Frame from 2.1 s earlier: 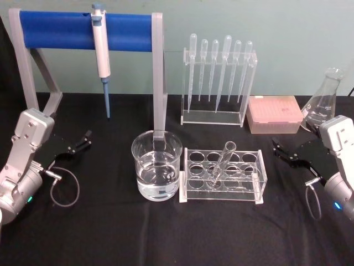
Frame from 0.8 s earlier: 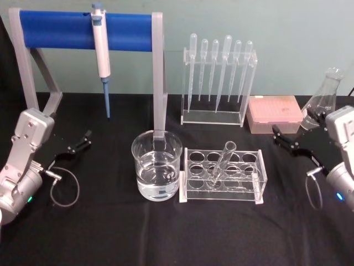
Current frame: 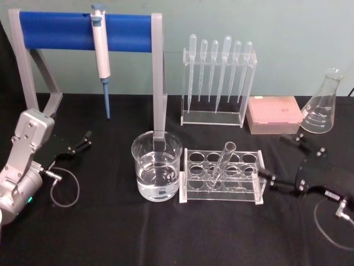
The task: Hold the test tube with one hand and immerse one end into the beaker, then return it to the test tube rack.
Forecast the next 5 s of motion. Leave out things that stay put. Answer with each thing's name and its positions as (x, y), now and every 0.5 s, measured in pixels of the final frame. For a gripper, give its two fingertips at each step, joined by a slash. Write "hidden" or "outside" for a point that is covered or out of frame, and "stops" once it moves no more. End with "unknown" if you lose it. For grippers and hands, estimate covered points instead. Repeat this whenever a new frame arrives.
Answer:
glass test tube: (222, 165) (222, 165) (222, 165) (222, 165) (222, 165) (221, 164) (223, 159) (227, 142) (232, 120) (232, 113) (231, 111)
robot's right gripper: (260, 174)/(281, 141) (230, 189)/(245, 154) (213, 176)/(229, 144) (212, 173)/(228, 143) (215, 165)/(224, 149) (219, 161)/(223, 153) (221, 152)/(225, 144) (225, 134)/(229, 125) (231, 109)/(234, 101) (230, 102)/(234, 94) (228, 100)/(232, 92)

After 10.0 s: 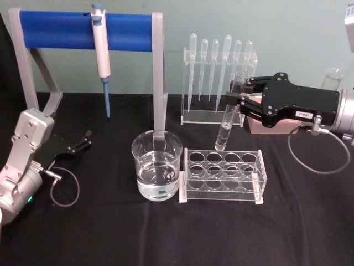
glass test tube: (231, 111) (209, 106) (185, 105) (167, 117) (163, 135) (162, 145) (162, 147) (161, 150) stops
robot's right gripper: (229, 100)/(232, 92) (217, 94)/(221, 85) (177, 91)/(181, 82) (162, 103)/(165, 95) (159, 126)/(162, 118) (158, 138)/(161, 130) (159, 139)/(162, 131) (157, 141)/(161, 133) stops

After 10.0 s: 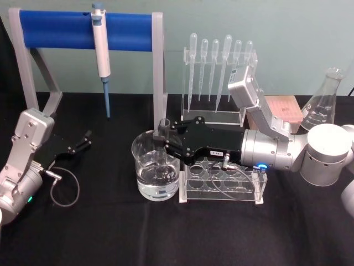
glass test tube: (161, 151) (159, 134) (186, 125) (213, 116) (224, 119) (225, 130) (224, 140) (222, 149) (220, 155) (220, 160) (222, 163)
robot's right gripper: (157, 142)/(161, 134) (155, 122)/(159, 114) (170, 88)/(174, 79) (210, 93)/(214, 83) (226, 111)/(230, 102) (223, 123)/(227, 114) (222, 131)/(225, 123) (219, 141)/(223, 133) (216, 150)/(219, 142) (215, 152)/(218, 143) (210, 155)/(220, 130)

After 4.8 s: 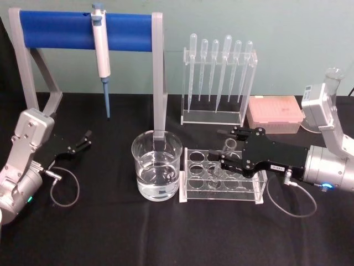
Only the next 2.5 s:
robot's right gripper: (212, 156)/(219, 138) (214, 136)/(231, 102) (242, 103)/(266, 80) (261, 108)/(291, 94) (261, 116)/(290, 103) (261, 116)/(291, 102)

